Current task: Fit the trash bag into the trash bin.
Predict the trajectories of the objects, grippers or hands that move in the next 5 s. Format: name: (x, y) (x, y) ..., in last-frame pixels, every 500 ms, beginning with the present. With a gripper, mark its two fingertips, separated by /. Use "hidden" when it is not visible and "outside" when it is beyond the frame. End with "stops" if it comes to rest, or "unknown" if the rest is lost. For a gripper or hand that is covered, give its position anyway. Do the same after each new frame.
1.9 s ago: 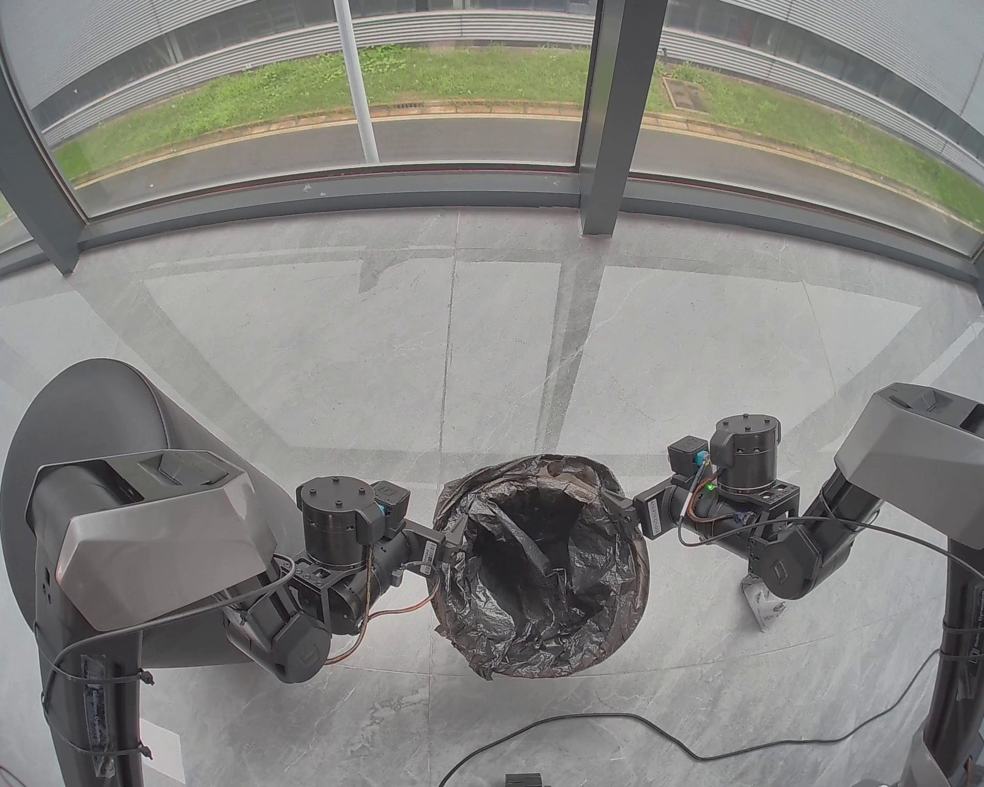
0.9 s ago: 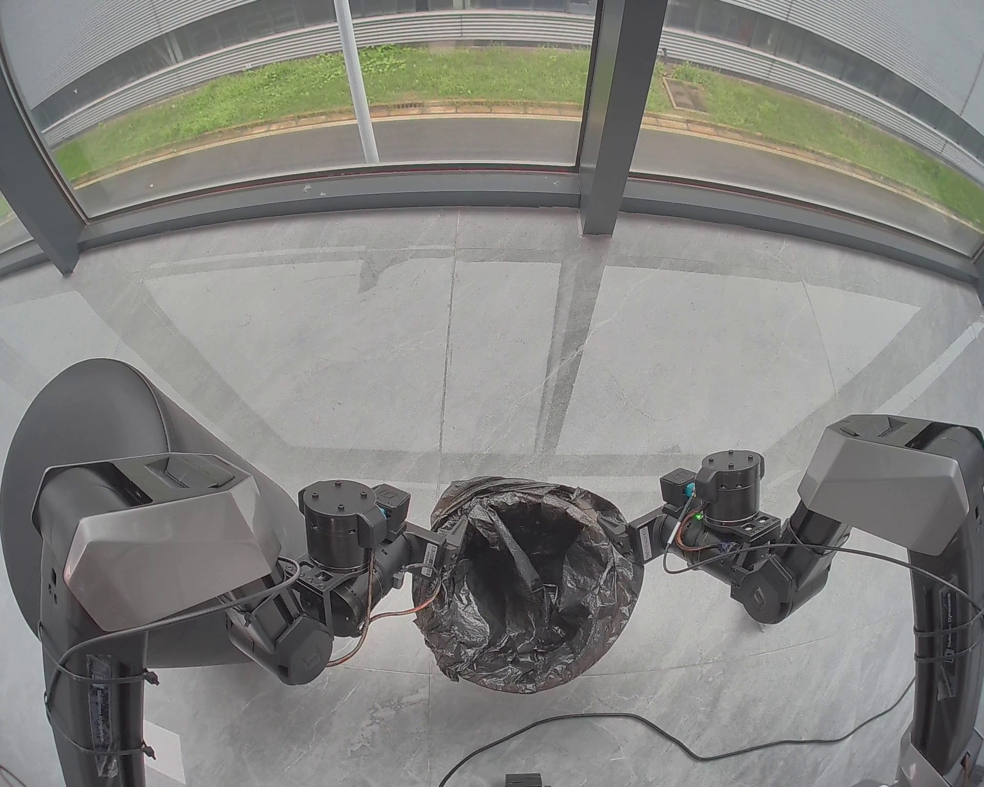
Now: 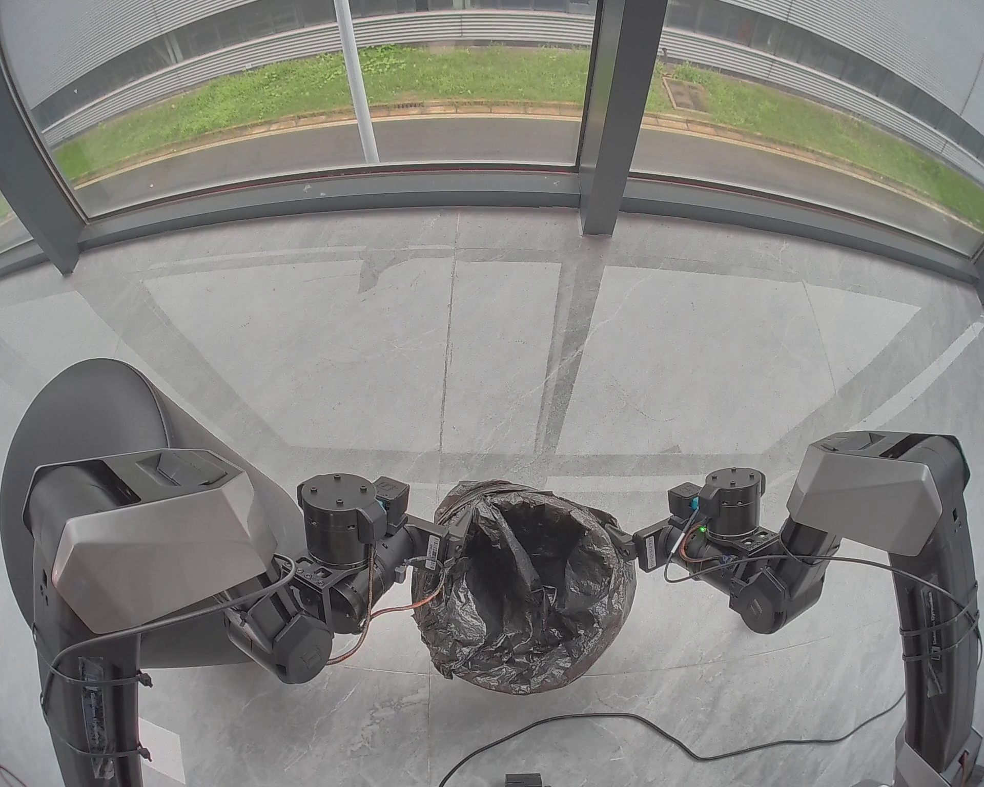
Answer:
robot's left gripper: (392, 483)/(468, 509) (390, 477)/(467, 499) (375, 479)/(454, 469) (378, 520)/(450, 502) (372, 530)/(443, 512) (348, 548)/(421, 534) (325, 544)/(395, 525) (328, 548)/(397, 531) (330, 553)/(399, 536) (332, 555)/(400, 539) (333, 560)/(402, 544)
robot's right gripper: (611, 531)/(669, 506) (614, 516)/(675, 492) (592, 474)/(660, 462) (499, 496)/(566, 505) (592, 510)/(653, 521) (731, 553)/(787, 562) (784, 563)/(836, 571) (796, 570)/(845, 579) (790, 571)/(837, 581) (788, 551)/(834, 562) (778, 531)/(824, 546)

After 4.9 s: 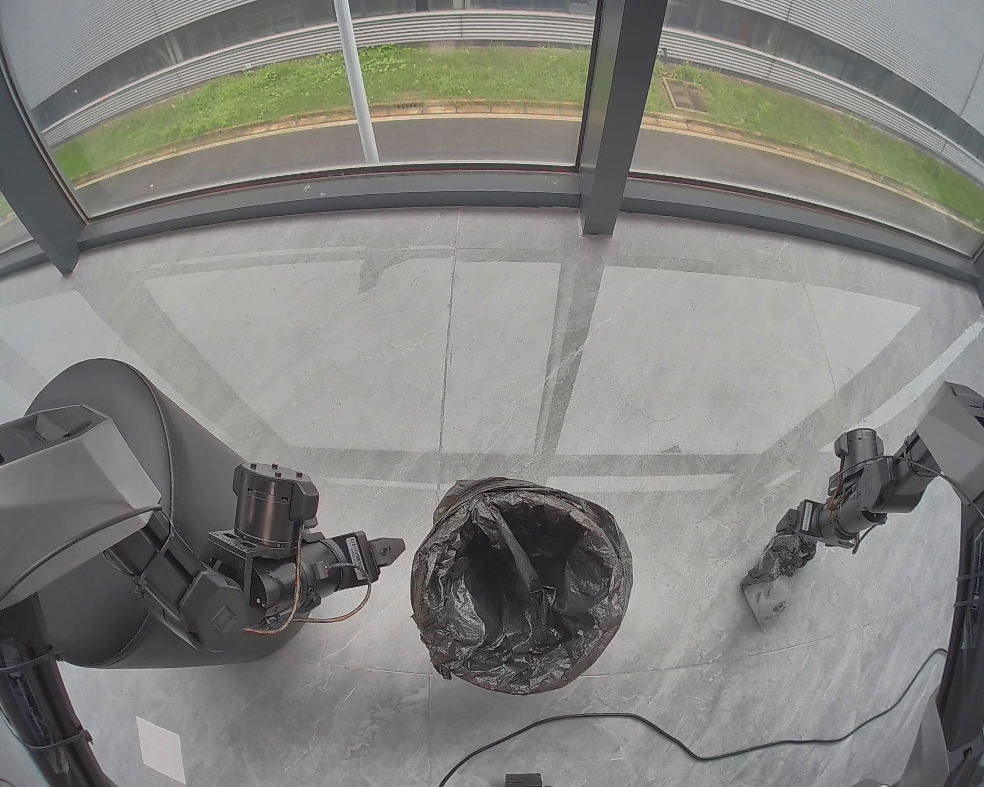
crumpled black and grey plastic bag: (772, 573) (772, 573) (772, 573) (772, 573) (772, 573) (772, 573) (773, 555) (775, 540) (779, 540) (782, 544) (786, 553)
robot's right gripper: (782, 533)/(827, 546) (764, 511)/(811, 527) (758, 574)/(809, 585) (756, 609)/(807, 620) (751, 672)/(804, 677) (748, 691)/(801, 696) (738, 623)/(785, 637) (746, 559)/(792, 581) (772, 525)/(813, 547) (771, 534)/(810, 554) (789, 548)/(792, 549)

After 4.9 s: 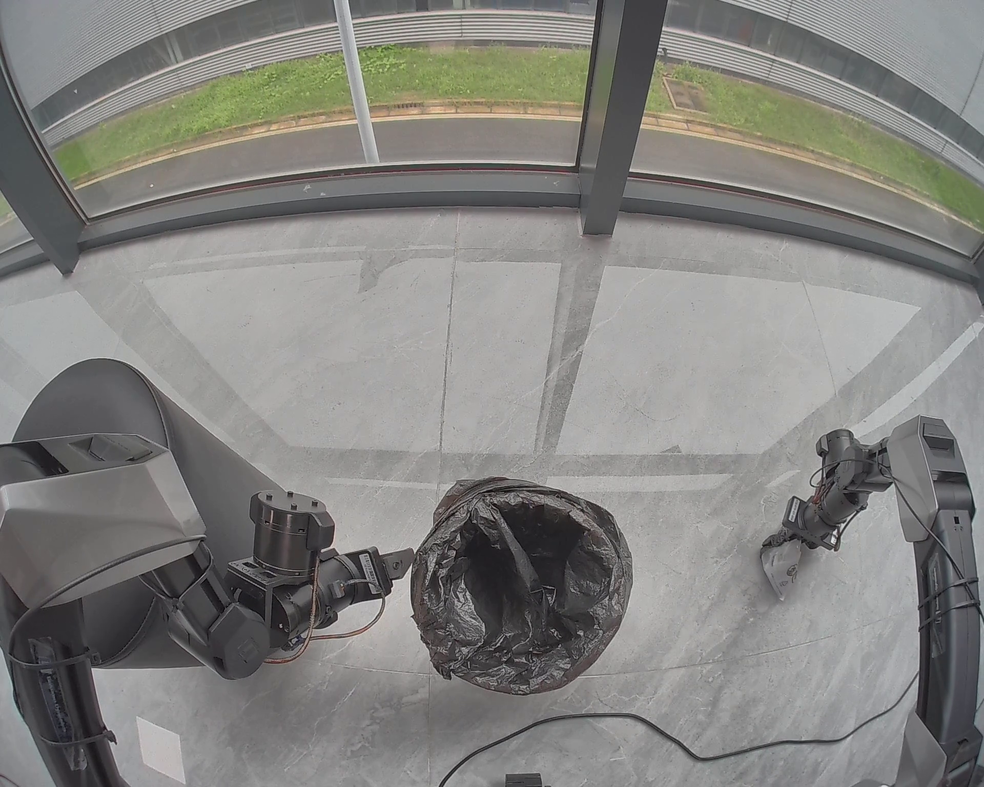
crumpled black and grey plastic bag: (786, 552) (788, 559) (790, 566) (782, 536) (711, 493) (584, 446) (552, 516) (552, 548) (531, 565) (506, 584) (506, 584)
robot's right gripper: (789, 546)/(792, 547) (773, 553)/(775, 557) (785, 564)/(789, 568) (784, 540)/(788, 542) (713, 515)/(718, 514) (577, 473)/(584, 471) (523, 544)/(532, 541) (536, 581)/(543, 579) (501, 593)/(570, 573) (490, 587)/(571, 564) (434, 565)/(513, 555)

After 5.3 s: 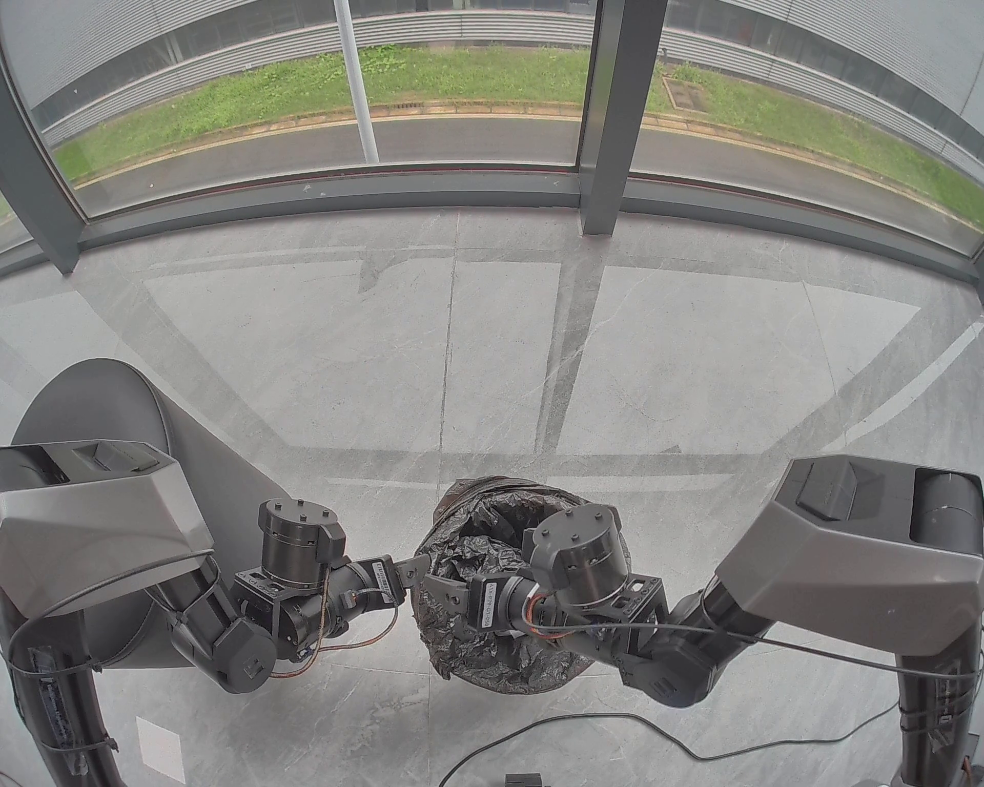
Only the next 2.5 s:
robot's right gripper: (432, 582)/(505, 579) (482, 562)/(548, 567) (483, 576)/(549, 581) (481, 545)/(549, 553) (479, 483)/(564, 494) (544, 432)/(636, 447)

